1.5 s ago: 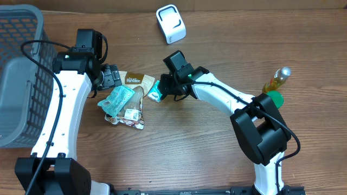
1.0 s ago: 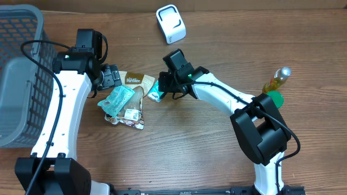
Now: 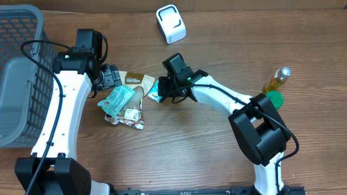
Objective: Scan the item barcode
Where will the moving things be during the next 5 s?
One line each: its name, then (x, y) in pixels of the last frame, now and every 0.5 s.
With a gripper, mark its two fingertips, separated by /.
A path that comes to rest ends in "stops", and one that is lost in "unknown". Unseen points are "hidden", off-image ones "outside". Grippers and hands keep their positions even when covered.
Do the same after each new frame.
small teal tissue pack: (157, 92) (157, 92) (157, 92) (158, 92) (161, 93) (164, 93) (163, 93) (162, 94) (162, 94) (162, 94) (169, 94)
robot's right gripper: (160, 90)/(160, 90) (163, 93)/(163, 93) (163, 93)/(163, 93) (166, 94)/(166, 94) (167, 95)/(167, 95) (169, 99)/(170, 99) (171, 91)/(184, 93) (137, 83)/(162, 83) (153, 87)/(172, 90) (156, 91)/(171, 94) (167, 94)/(172, 94)

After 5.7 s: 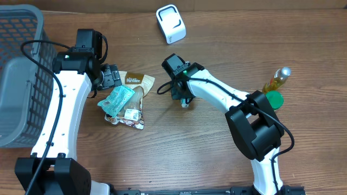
robot's right gripper: (182, 93)/(187, 93) (179, 99)/(192, 97) (178, 96)/(188, 95) (173, 95)/(193, 93) (173, 93)/(193, 90) (171, 94)/(195, 91) (178, 93)/(189, 92) (175, 92)/(193, 89) (202, 76)/(203, 76) (204, 88)/(205, 88) (190, 95)/(190, 95)

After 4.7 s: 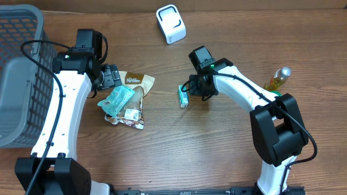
small teal tissue pack: (183, 96) (176, 98) (170, 100) stops
robot's right gripper: (197, 91)/(197, 91) (185, 97)/(185, 97) (177, 95)/(186, 94) (171, 98)/(180, 97) (171, 99)/(178, 99) (171, 97)/(178, 97) (173, 97)/(179, 96) (172, 97)/(181, 96) (175, 95)/(181, 95) (172, 97)/(177, 97) (173, 98)/(175, 98)

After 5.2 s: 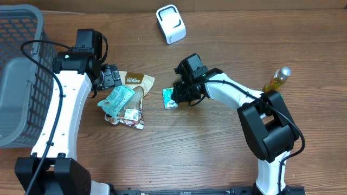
small teal tissue pack: (170, 98) (170, 98) (171, 99) (171, 99) (174, 101) (180, 101) (185, 101) (188, 104) stops
robot's right gripper: (174, 98)/(174, 98) (174, 98)/(174, 98) (176, 99)/(176, 99) (176, 99)/(176, 99) (178, 104)/(178, 104) (177, 99)/(177, 99) (190, 100)/(190, 100) (193, 102)/(193, 102) stops

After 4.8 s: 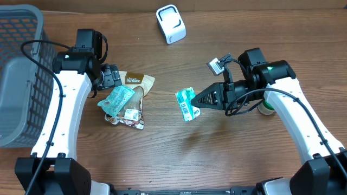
small teal tissue pack: (188, 104) (188, 104) (188, 104) (185, 103) (182, 89) (184, 29) (172, 7) (170, 10) (174, 9) (175, 12) hidden
robot's right gripper: (193, 102)/(193, 102) (193, 103)/(193, 103) (193, 103)/(193, 102) (193, 101)/(193, 101) (185, 88)/(185, 88) (196, 21)/(196, 21) (177, 6)/(177, 6) (170, 15)/(170, 15) (180, 8)/(180, 8) (179, 17)/(179, 17) (184, 16)/(184, 16)

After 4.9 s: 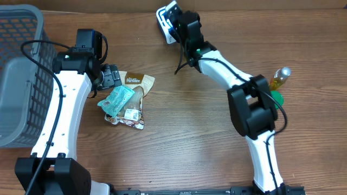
small teal tissue pack: hidden (204, 42) (232, 99) (239, 103) (240, 105) (244, 101) stops
robot's right gripper: (180, 15)/(181, 15) (219, 58)/(220, 57) (235, 94)/(240, 94) (220, 95)/(229, 96) (223, 104)/(232, 105) (217, 98)/(229, 100) (155, 92)/(174, 94) (130, 90)/(152, 89) (123, 96)/(145, 94) (131, 100)/(143, 99) (133, 102)/(144, 101)

